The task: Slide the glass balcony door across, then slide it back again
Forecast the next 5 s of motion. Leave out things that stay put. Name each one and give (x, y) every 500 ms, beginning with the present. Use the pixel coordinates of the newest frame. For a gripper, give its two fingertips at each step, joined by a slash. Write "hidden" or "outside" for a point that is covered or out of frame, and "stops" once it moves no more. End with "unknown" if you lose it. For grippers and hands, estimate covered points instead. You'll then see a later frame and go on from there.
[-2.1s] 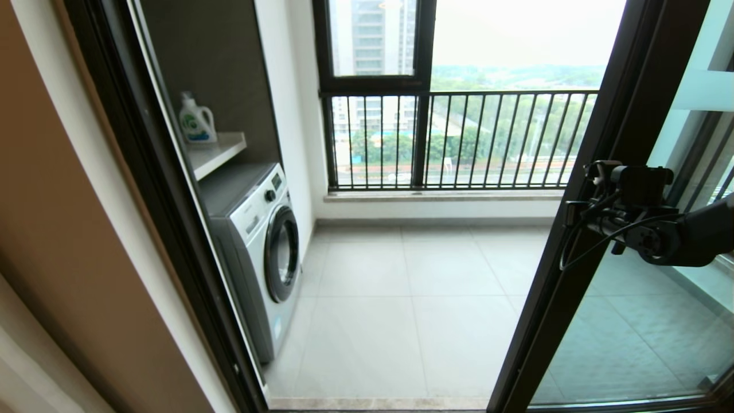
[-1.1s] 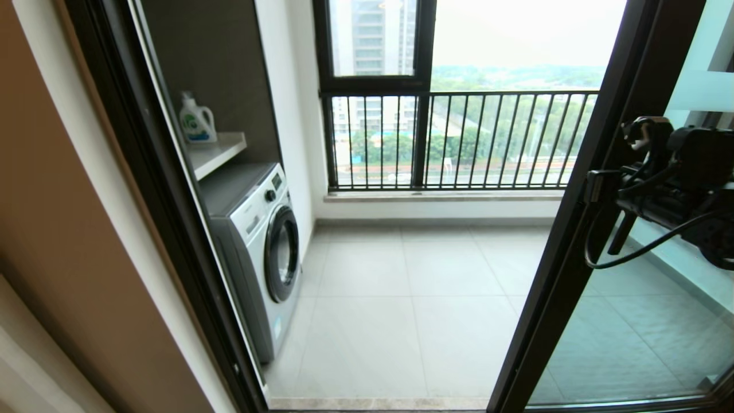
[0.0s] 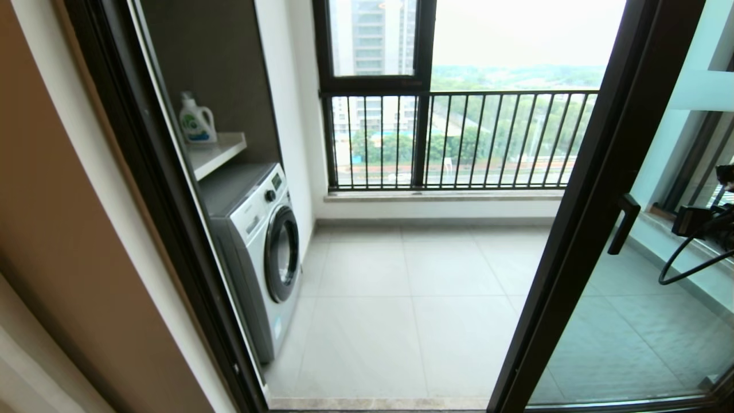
black-framed sliding glass door: (654, 235) (654, 235) (654, 235) (654, 235) (654, 235) (654, 235) (653, 235) (651, 234) (649, 234) (644, 232) (635, 230)
robot's right gripper: (672, 201)/(674, 202) (655, 213)/(657, 213) (634, 213)/(636, 213) (624, 212)/(625, 212) (613, 212)/(615, 212) (607, 211)/(609, 211) (598, 211)/(599, 211) (587, 210)/(589, 210) (577, 208)/(579, 208) (568, 206)/(569, 206) (551, 205)/(552, 205)

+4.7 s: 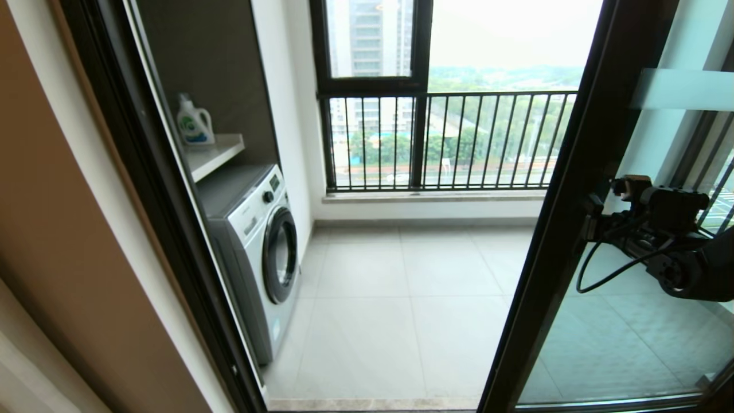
black-framed sliding glass door: (641, 232) (630, 228) (618, 224) (606, 221) (593, 217) (582, 214) (572, 210) (560, 206) (548, 203) (543, 201) (541, 201)
robot's right gripper: (560, 206)/(562, 206) (542, 206)/(544, 206) (519, 206)/(521, 206) (494, 206)/(495, 206) (473, 207)/(475, 207) (451, 206)/(452, 205) (426, 207)/(427, 207) (404, 208)/(406, 207) (382, 208)/(384, 208) (383, 208)/(384, 207) (403, 194)/(405, 194)

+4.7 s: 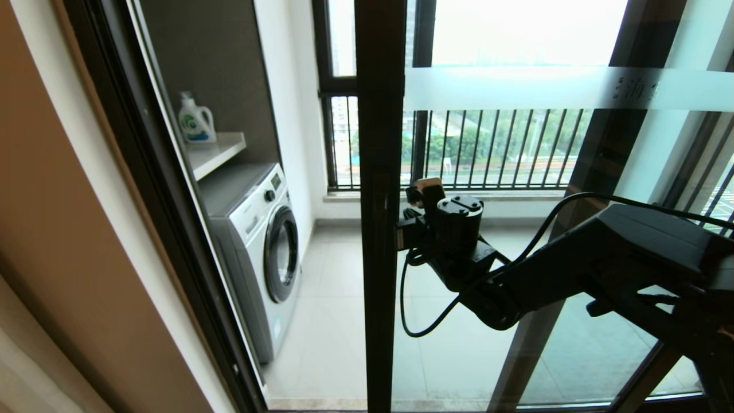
robot's left gripper: outside outside outside outside outside outside outside outside outside outside (31, 215)/(34, 216)
robot's right gripper: (391, 203)/(393, 202) (424, 186)/(425, 186) (538, 155)/(540, 155) outside outside outside outside stops

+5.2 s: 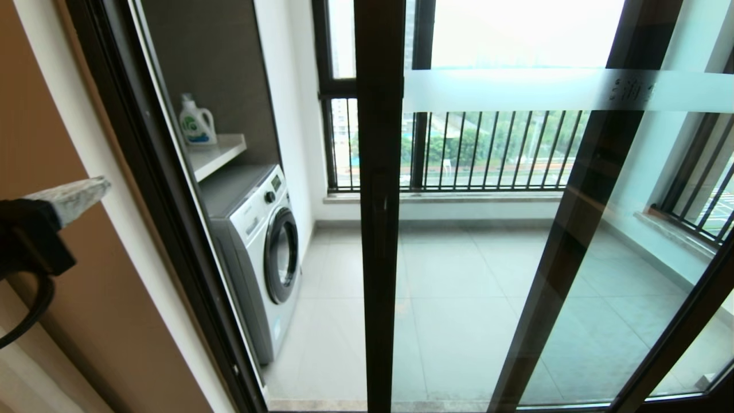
black-framed sliding glass door: (541, 201) (541, 201) (541, 201) (541, 201) (541, 201) (541, 201) (541, 201) (536, 200) (524, 198) (510, 195) (500, 193)
robot's left gripper: (117, 172)/(120, 172) (280, 154)/(282, 154) (368, 174)/(370, 175) (408, 179)/(410, 180) (426, 205)/(428, 206) (418, 207)/(420, 207) (389, 205)/(391, 206) (372, 202)/(373, 203) (357, 206)/(358, 207) (348, 204)/(349, 204) (324, 204)/(325, 204)

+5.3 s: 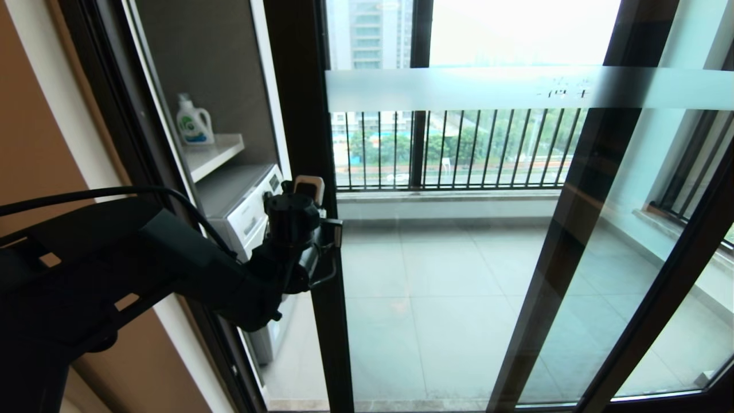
black-framed sliding glass door: (495, 193) (482, 191) (469, 189) (458, 188) (450, 188) (441, 187) (433, 187) (425, 186) (420, 186) (418, 186) (413, 186)
robot's left gripper: (308, 202)/(310, 202) (290, 203)/(291, 203) (277, 206)/(279, 206) (260, 209)/(261, 209) (240, 213)/(242, 213) (231, 215)/(232, 215) (221, 217)/(223, 217) (208, 216)/(210, 216) (208, 208)/(210, 208) (197, 209)/(199, 209) (189, 213)/(191, 213)

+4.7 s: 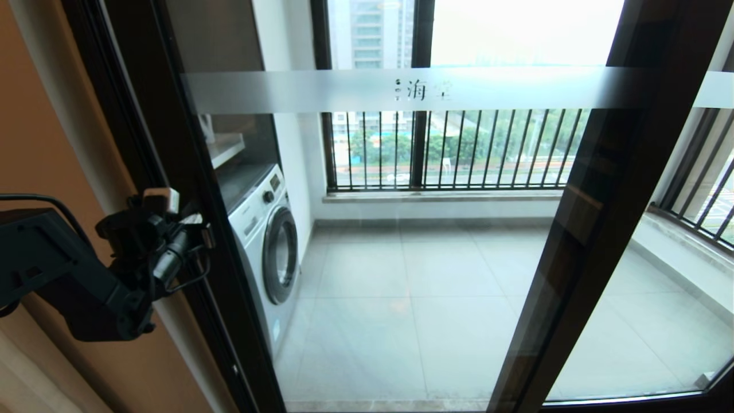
black-framed sliding glass door: (417, 186) (410, 186) (403, 186) stops
robot's left gripper: (192, 212)/(194, 211) (183, 214)/(185, 214) (172, 216)/(174, 216) (169, 215)/(170, 214) (167, 199)/(169, 199) (158, 206)/(160, 205) (138, 229)/(140, 229) (147, 229)/(149, 229) (166, 235)/(167, 235) (193, 231)/(195, 231) (209, 221)/(210, 221)

